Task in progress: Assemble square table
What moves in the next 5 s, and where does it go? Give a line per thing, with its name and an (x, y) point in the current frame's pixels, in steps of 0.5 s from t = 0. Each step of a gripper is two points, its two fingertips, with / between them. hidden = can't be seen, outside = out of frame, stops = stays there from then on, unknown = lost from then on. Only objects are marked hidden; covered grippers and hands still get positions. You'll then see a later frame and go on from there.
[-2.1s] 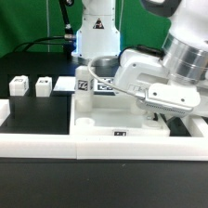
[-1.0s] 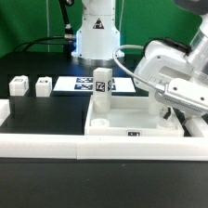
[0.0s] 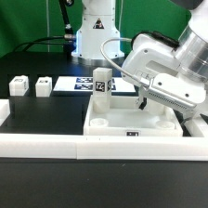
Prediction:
gripper: (175, 122)/(143, 109) (180, 95)/(148, 79) (125, 69)/(92, 48) (86, 66)/(59, 42) (76, 67)/(59, 43) (46, 74)/(52, 53) (44, 74)/(60, 57) (25, 72)/(52, 64) (27, 72)/(59, 69) (28, 74)/(58, 74) (29, 75)/(58, 72)

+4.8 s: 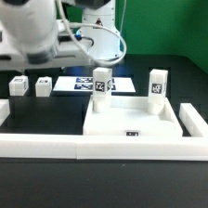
white table leg: (44, 86) (44, 86) (44, 86) (44, 86) (44, 86) (44, 86) (44, 86) (50, 86) (53, 86) (52, 72) (52, 51)
gripper: (29, 73)/(58, 70) (30, 75)/(59, 72) (33, 77)/(62, 75) (35, 78)/(64, 75) (26, 77)/(55, 73) (26, 87)/(54, 84) (35, 89)/(62, 86) (40, 90)/(61, 87) (45, 89)/(57, 88) (45, 89)/(57, 87) (44, 48)/(58, 46)

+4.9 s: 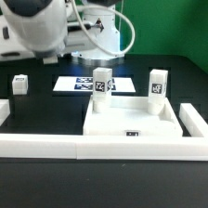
white table leg: (51, 53) (56, 41) (69, 30) (87, 18) (131, 35) (139, 44) (148, 53) (154, 70) (161, 88) (165, 99) (166, 101)
gripper: (43, 55)/(56, 53) (43, 46)/(57, 45) (75, 10)/(91, 10) (83, 3)/(100, 4) (113, 20)/(130, 19) (135, 33)/(153, 33) (139, 41)/(157, 41) (158, 75)/(176, 74) (155, 83)/(173, 82) (155, 86)/(173, 85) (155, 86)/(172, 85)

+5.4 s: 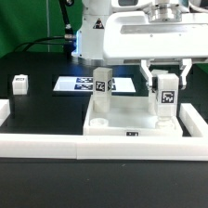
white square tabletop: (133, 117) (133, 117) (133, 117) (133, 117) (143, 119) (149, 120) (149, 119) (150, 120) (148, 121) stops
white table leg: (167, 102) (176, 100) (170, 98) (168, 105) (180, 107) (186, 108) (185, 107) (187, 109) (185, 109) stops
white table leg: (102, 89) (101, 89) (101, 89) (101, 89) (109, 91) (113, 91) (113, 90) (114, 92) (112, 93) stops
white table leg: (158, 90) (157, 90) (157, 90) (156, 90) (164, 92) (169, 92) (169, 92) (170, 93) (168, 94) stops
gripper: (157, 88)/(175, 88) (168, 88)/(186, 88) (162, 85)/(180, 84) (156, 92)/(174, 91) (163, 95)/(181, 95) (177, 96)/(195, 95) (177, 95)/(195, 94) (179, 96)/(197, 97) (176, 97)/(195, 97) (165, 98)/(205, 99) (164, 98)/(205, 99)

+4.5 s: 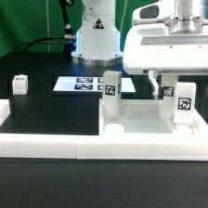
gripper: (165, 98)/(205, 99) (164, 98)/(205, 99) (166, 90)/outside (156, 90)/(200, 88) (156, 90)/(199, 89) (153, 95)/(195, 97) (152, 95)/(193, 98) (164, 95)/(205, 98) (172, 95)/(198, 97) (177, 95)/(194, 98) (180, 96)/(190, 101)

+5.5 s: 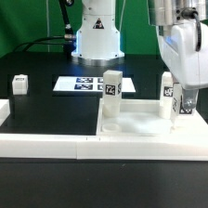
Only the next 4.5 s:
white table leg: (184, 109) (185, 109) (185, 109) (185, 109) (185, 110) (187, 110) stops
gripper: (180, 95)/(188, 105) (176, 93)/(204, 103) (170, 94)/outside (167, 96)/outside (179, 97)/(198, 100) (182, 97)/(197, 102) (186, 97)/(190, 102) (183, 96)/(192, 107) (172, 99)/(203, 107) (175, 96)/outside

